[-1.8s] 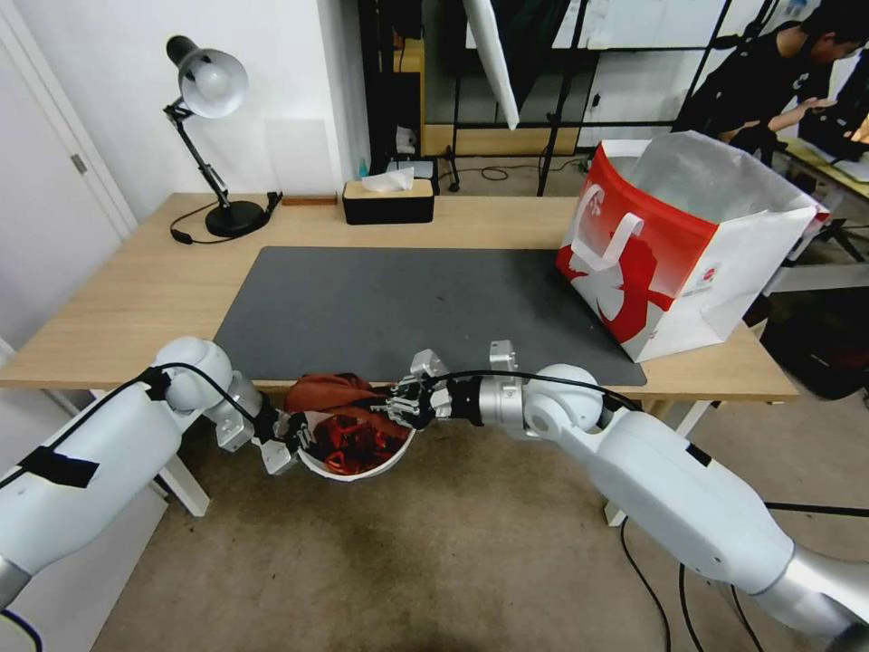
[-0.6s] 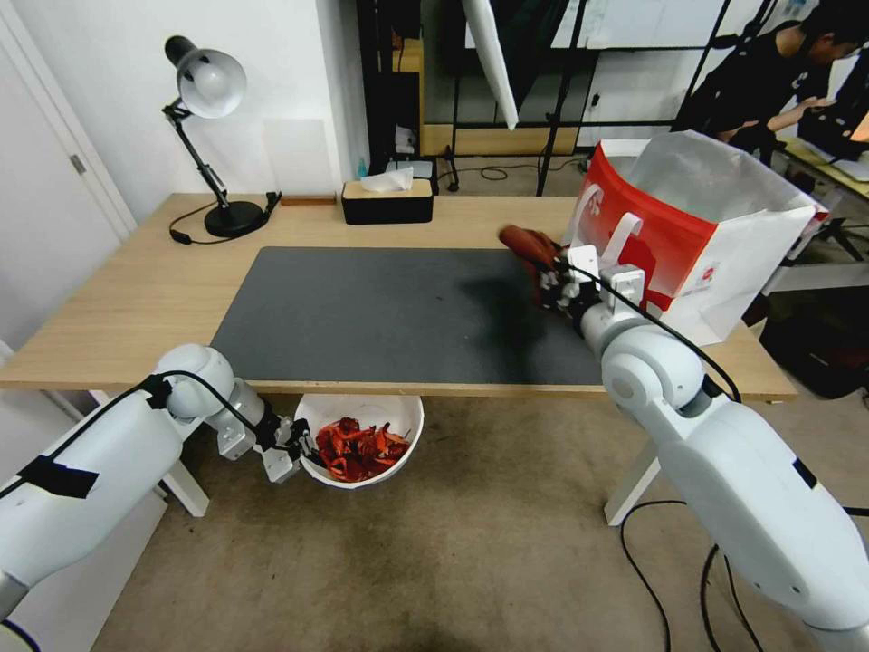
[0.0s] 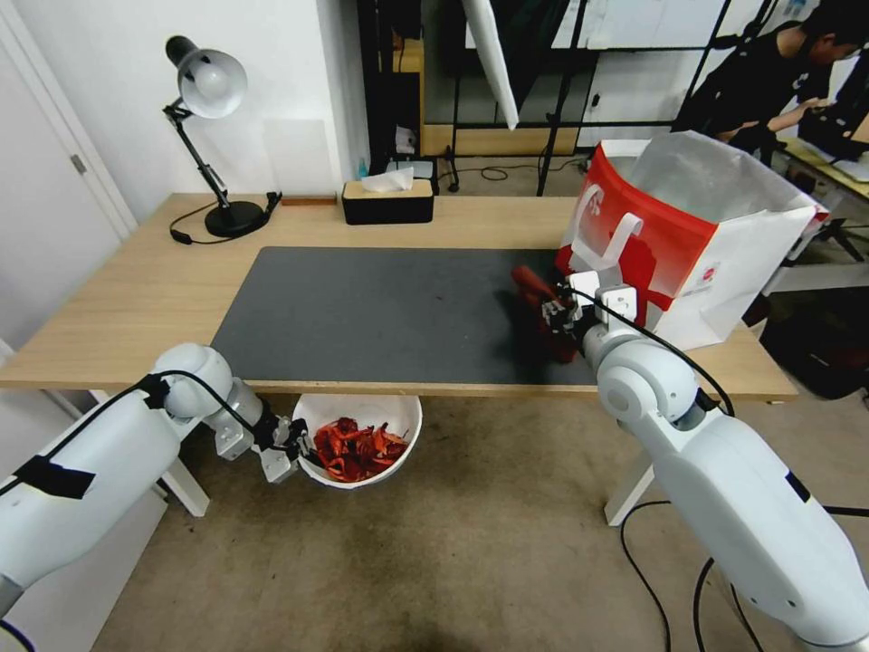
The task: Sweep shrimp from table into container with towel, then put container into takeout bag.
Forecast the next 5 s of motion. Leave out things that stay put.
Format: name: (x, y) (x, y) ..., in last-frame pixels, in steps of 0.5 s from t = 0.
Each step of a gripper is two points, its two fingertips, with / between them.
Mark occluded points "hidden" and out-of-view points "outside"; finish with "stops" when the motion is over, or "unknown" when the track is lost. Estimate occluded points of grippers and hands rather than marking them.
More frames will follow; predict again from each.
reddish-brown towel: (547, 316) (546, 336) stops
white round container: (357, 429) (357, 433) (353, 437) (357, 451) (349, 484) (363, 525) (380, 480) (400, 397) (420, 310) (447, 232) (516, 167)
pile of red shrimp: (358, 450) (357, 454) (353, 458) (357, 475) (348, 510) (363, 553) (385, 512) (403, 431) (421, 346) (444, 268) (512, 206)
robot's left gripper: (320, 465)/(320, 465) (320, 468)/(320, 468) (319, 471)/(319, 471) (317, 483)/(317, 483) (311, 520)/(311, 520) (312, 567)/(312, 567) (337, 541)/(337, 541) (349, 445)/(349, 445) (352, 426)/(352, 427) (398, 344)/(398, 344) (466, 275)/(466, 275)
robot's right gripper: (569, 291)/(545, 295) (576, 296)/(524, 303) (549, 292)/(493, 297) (576, 350)/(510, 362) (583, 415)/(516, 418) (589, 420)/(522, 424) (599, 425)/(531, 428) (589, 424)/(522, 429) (588, 424)/(520, 428) (582, 427)/(515, 431) (582, 430)/(516, 433)

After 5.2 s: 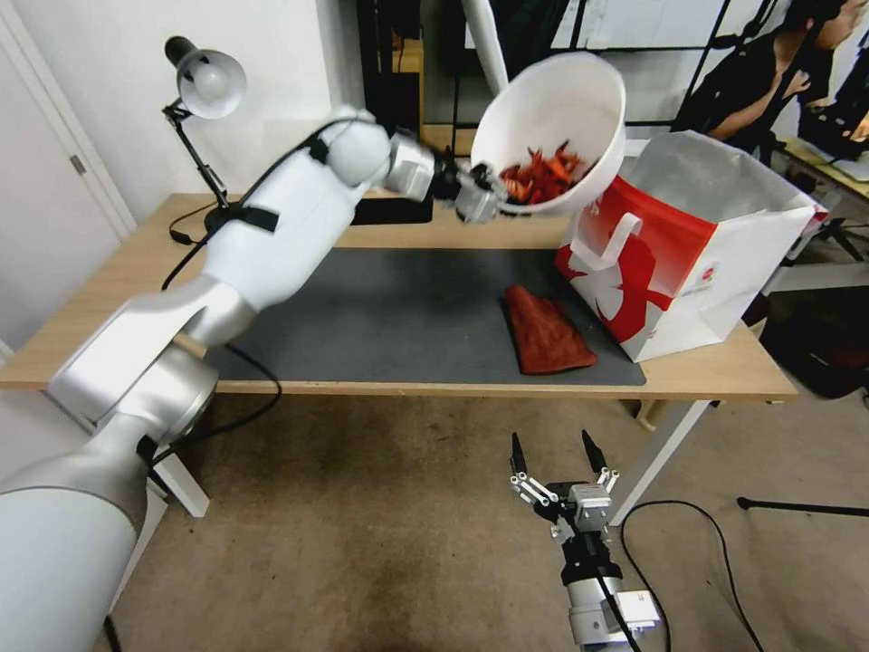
white round container: (549, 134) (668, 90) (667, 107) (663, 129) (661, 173) (660, 217) (662, 227) stops
pile of red shrimp: (545, 177) (652, 141) (654, 155) (652, 173) hidden hidden hidden hidden hidden hidden hidden
robot's left gripper: (515, 238)/(515, 238) (620, 179)/(620, 179) (625, 191)/(625, 191) (618, 207)/(618, 207) (640, 185)/(623, 207) (662, 156)/(622, 214) (682, 84)/(701, 157) (617, 150)/(671, 188) (504, 195)/(561, 221) (377, 256)/(434, 274) (298, 334)/(360, 343)
robot's right gripper: (583, 433)/(516, 435) (587, 432)/(520, 435) (594, 430)/(527, 432) (594, 427)/(527, 429) (591, 425)/(525, 427) (587, 425)/(521, 427) (584, 426)/(519, 429) (581, 429)/(516, 432) (586, 428)/(520, 432) (590, 425)/(523, 429) (593, 416)/(525, 419)

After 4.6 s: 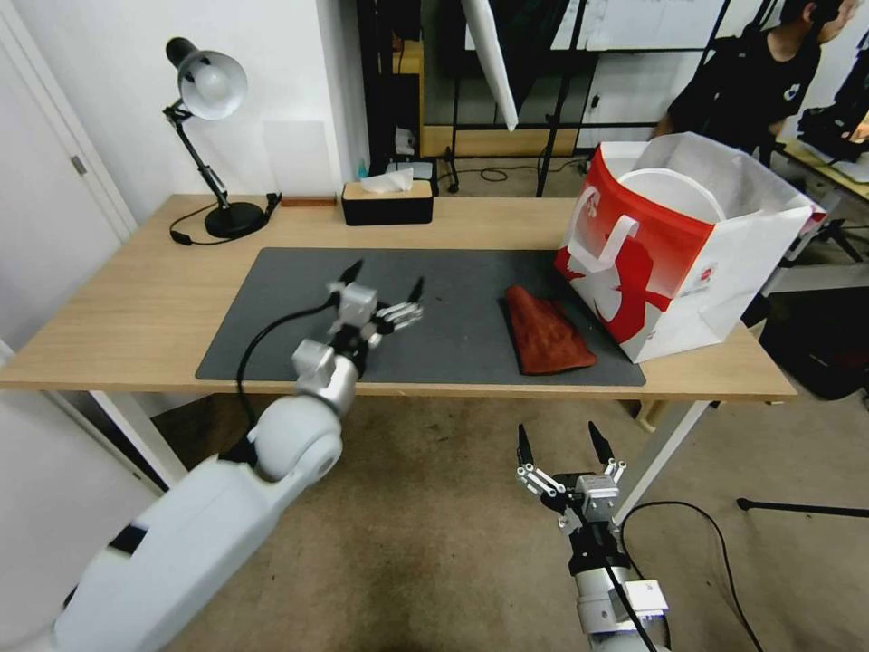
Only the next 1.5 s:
robot's left gripper: (358, 267)/(416, 282) (284, 347)/(348, 354) (262, 403)/(328, 407) (257, 413)/(323, 417)
robot's right gripper: (590, 424)/(523, 427) (593, 413)/(526, 416) (600, 405)/(532, 406) (599, 405)/(531, 406)

